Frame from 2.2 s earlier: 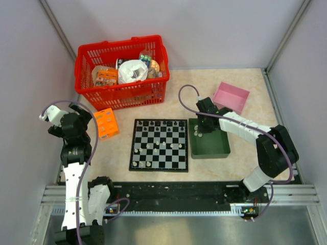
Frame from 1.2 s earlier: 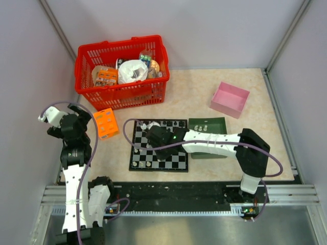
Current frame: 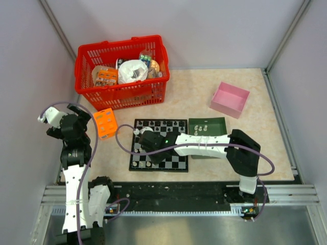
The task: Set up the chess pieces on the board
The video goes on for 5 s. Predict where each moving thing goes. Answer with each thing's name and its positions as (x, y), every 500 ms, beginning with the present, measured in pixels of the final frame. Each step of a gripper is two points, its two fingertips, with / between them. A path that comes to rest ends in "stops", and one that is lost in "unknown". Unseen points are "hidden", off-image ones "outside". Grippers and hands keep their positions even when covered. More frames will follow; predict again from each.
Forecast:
robot's right gripper: (153, 161)/(155, 160) (153, 162)/(155, 161) (154, 162)/(155, 161) (153, 162)/(156, 161) (152, 161)/(158, 156) (194, 123)/(203, 123) (204, 125)/(210, 126) (205, 126)/(208, 126) (207, 125)/(209, 125) (190, 124)/(191, 124) (168, 151)/(170, 150)

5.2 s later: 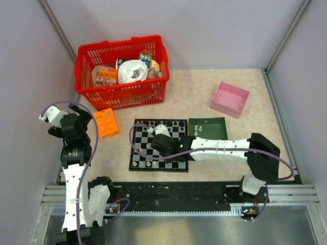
robot's right gripper: (166, 156)/(167, 155) (161, 159)/(162, 158) (160, 161)/(162, 160) (160, 162)/(162, 160) (159, 155)/(164, 151) (195, 124)/(201, 123) (199, 127)/(204, 126) (194, 127)/(200, 127) (194, 129)/(199, 129) (195, 131)/(198, 131) (196, 131)/(197, 131)

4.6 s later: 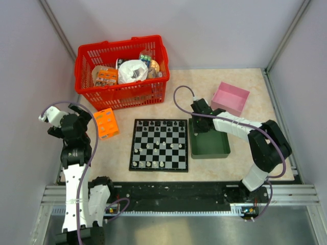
white chess piece: (196, 133) (196, 133) (197, 132) hidden hidden hidden hidden hidden (168, 164) stops
robot's right gripper: (195, 131)/(198, 131) (196, 131)/(197, 131) (198, 129)/(199, 129) (185, 131)/(186, 131) (171, 151)/(172, 151) (169, 160)/(170, 160) (169, 162)/(170, 161) (168, 162)/(169, 162) (166, 163)/(171, 160) (187, 126)/(193, 125) (193, 127)/(199, 127)

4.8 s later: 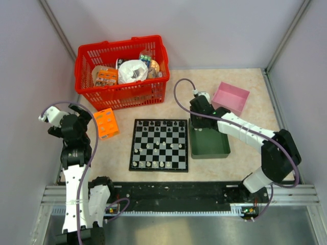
white chess piece: (196, 128) (196, 128) (196, 128) (197, 127) (197, 126) hidden hidden hidden hidden hidden (175, 165)
robot's right gripper: (193, 124)/(199, 124) (193, 127)/(198, 127) (194, 125)/(198, 126) (196, 126)/(197, 126) (197, 118)/(198, 118) (183, 148)/(184, 148) (176, 158)/(177, 158) (175, 161)/(176, 161) (174, 163)/(175, 163) (174, 164)/(177, 162) (177, 146)/(183, 142)

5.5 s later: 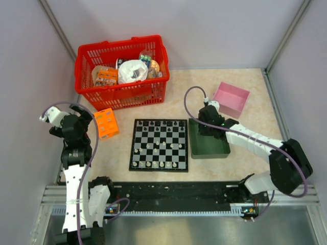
robot's right gripper: (199, 130)/(206, 130) (197, 127)/(203, 127) (199, 125)/(203, 125) (199, 125)/(203, 125) (199, 126)/(203, 126) (199, 125)/(202, 125) (199, 126)/(202, 126) (200, 126)/(202, 126) (200, 127)/(202, 127) (199, 121)/(201, 121) (180, 150)/(181, 150)

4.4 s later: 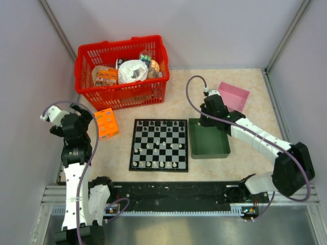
white chess piece: (200, 123) hidden hidden hidden hidden hidden hidden (181, 165) stops
robot's right gripper: (200, 121)/(202, 121) (180, 146)/(181, 146) (183, 161)/(184, 161) (182, 162)/(183, 161) (180, 163)/(184, 161) (171, 153)/(178, 149) (143, 139)/(147, 137) (132, 148)/(136, 145) (133, 148)/(137, 146) (133, 151)/(136, 148) (134, 151)/(135, 150)

